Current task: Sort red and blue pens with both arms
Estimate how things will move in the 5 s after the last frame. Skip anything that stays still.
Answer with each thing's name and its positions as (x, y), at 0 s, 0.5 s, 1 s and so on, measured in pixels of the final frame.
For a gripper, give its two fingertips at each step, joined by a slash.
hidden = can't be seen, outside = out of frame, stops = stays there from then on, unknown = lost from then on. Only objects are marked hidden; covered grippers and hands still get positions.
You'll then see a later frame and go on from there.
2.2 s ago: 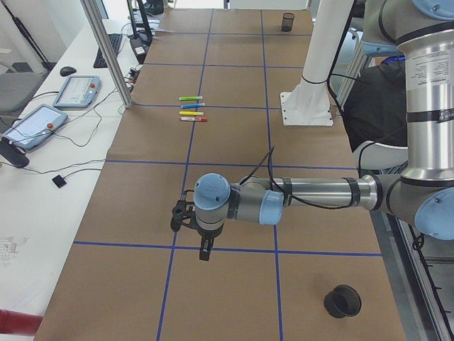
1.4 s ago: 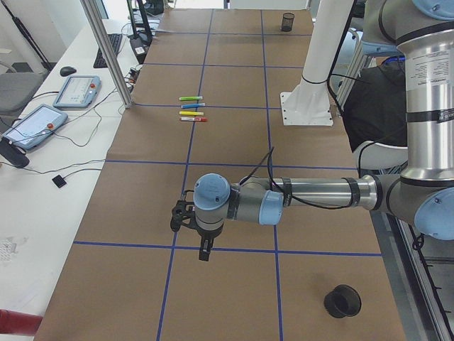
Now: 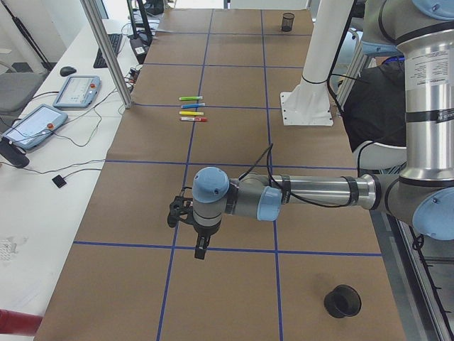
robot's left gripper: (201, 254)/(208, 229) (191, 234)/(200, 210) (179, 188)/(190, 170) (182, 150)/(193, 137) (193, 129)/(199, 116) (194, 122)/(198, 110) (199, 123)/(201, 113) (201, 125)/(202, 117) (202, 123)/(203, 117) stops
robot's right gripper: (230, 5)/(232, 1) (228, 6)/(229, 1) (223, 10)/(223, 5) (223, 10)/(223, 6) (223, 14)/(223, 10) (222, 17)/(222, 13) stops

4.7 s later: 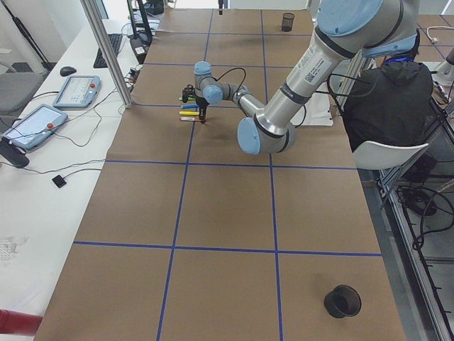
red-capped white marker: (194, 119) (187, 114) (180, 110) (170, 115) (159, 120) (149, 126) (147, 131) (145, 134) stops
robot's left gripper: (203, 123)/(204, 119) (202, 117)/(202, 115) (192, 113)/(192, 110) (176, 121)/(177, 118) (164, 129)/(165, 126) (160, 136)/(161, 133) (158, 138)/(159, 135) stops
robot's right gripper: (222, 17)/(222, 14) (222, 17)/(222, 14) (217, 15)/(216, 12) (208, 23)/(207, 20) (209, 29)/(209, 25) (207, 45)/(207, 40) (207, 67)/(207, 60) (208, 85)/(206, 78) (206, 99)/(204, 90) (205, 106)/(203, 98) (204, 108)/(203, 100)

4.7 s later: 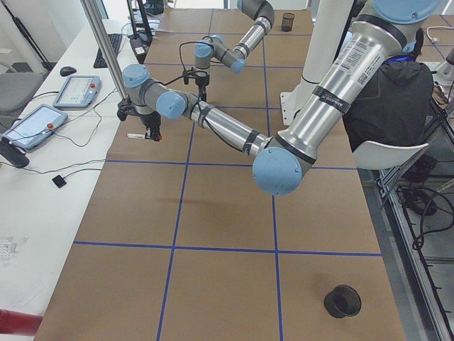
red-capped white marker: (145, 136) (145, 137) (145, 137) (145, 137) (145, 137) (144, 138) (142, 147) (150, 178) (160, 214) (170, 250) (199, 275)
blue marker: hidden hidden hidden hidden hidden hidden (189, 79) (197, 61) (206, 39) (215, 16) (228, 5)
robot's left gripper: (158, 141)/(159, 137) (158, 141)/(159, 138) (158, 141)/(159, 138) (158, 141)/(159, 138) (158, 141)/(159, 138) (157, 142)/(158, 138) (155, 155)/(156, 151) (155, 193)/(156, 189) (177, 242)/(178, 237) (190, 265)/(191, 260) (211, 282)/(213, 276)
robot's right gripper: (204, 107)/(203, 99) (204, 108)/(203, 102) (203, 108)/(202, 104) (203, 108)/(202, 104) (203, 108)/(202, 106) (200, 103)/(200, 101) (199, 79)/(199, 77) (202, 51)/(202, 49) (218, 30)/(218, 28) (226, 12)/(225, 10) (234, 3)/(233, 2)

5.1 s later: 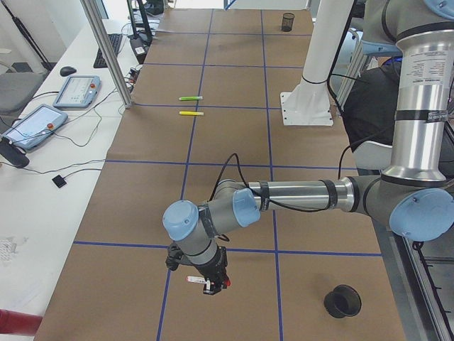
red-capped white marker: (208, 281) (251, 287) (293, 287) (333, 285) (349, 284) (360, 288) hidden hidden hidden hidden (345, 299)
blue marker: (231, 3) (241, 1) (247, 1) (250, 1) (251, 1) (250, 1) (250, 1) (250, 1) (250, 1) hidden hidden
robot's left gripper: (222, 286)/(224, 280) (278, 289)/(277, 283) (326, 277)/(323, 270) (356, 276)/(352, 270) (367, 275)/(363, 270) (377, 279)/(372, 273) (381, 282)/(376, 277) (380, 286)/(375, 281) (376, 294)/(370, 287) (371, 307)/(349, 282) (322, 311)/(302, 280)
robot's right gripper: (238, 2)/(237, 0) outside outside outside outside outside outside outside outside outside outside

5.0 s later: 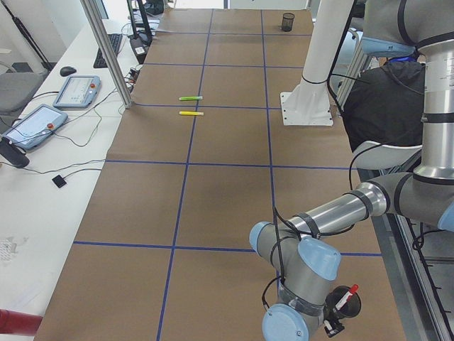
blue marker: hidden hidden (282, 1) (285, 3) (287, 4) (290, 6) (290, 9) (291, 11) (289, 19) (287, 22) (287, 22)
robot's left gripper: (322, 311)/(302, 280) (256, 292)/(245, 257) (223, 260)/(220, 226) (214, 252)/(215, 219) (214, 249)/(215, 216) (214, 248)/(215, 215) (215, 248)/(216, 215) (215, 247)/(216, 215) (214, 247)/(216, 214) (213, 246)/(215, 213) (205, 242)/(209, 210)
robot's right gripper: outside outside outside outside (293, 0)/outside (294, 2)/(295, 1) (295, 3)/(296, 3) (297, 4)/(298, 3) (295, 5)/(298, 4) (281, 6)/(286, 3) outside

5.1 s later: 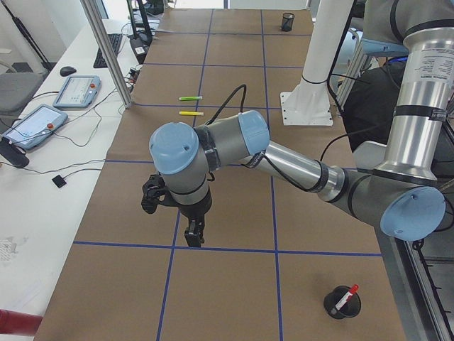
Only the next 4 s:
robot's left gripper: (201, 241)/(206, 209) (182, 234)/(192, 205) (166, 218)/(178, 194) (160, 243)/(171, 218) (171, 247)/(178, 222) (188, 242)/(194, 217) (193, 244)/(198, 219) stops
robot's right gripper: outside outside (217, 1)/outside (212, 4)/outside (211, 7)/(213, 2) (215, 7)/(217, 3) (223, 7)/(225, 2) (227, 9)/(229, 3) (227, 9)/(229, 4)

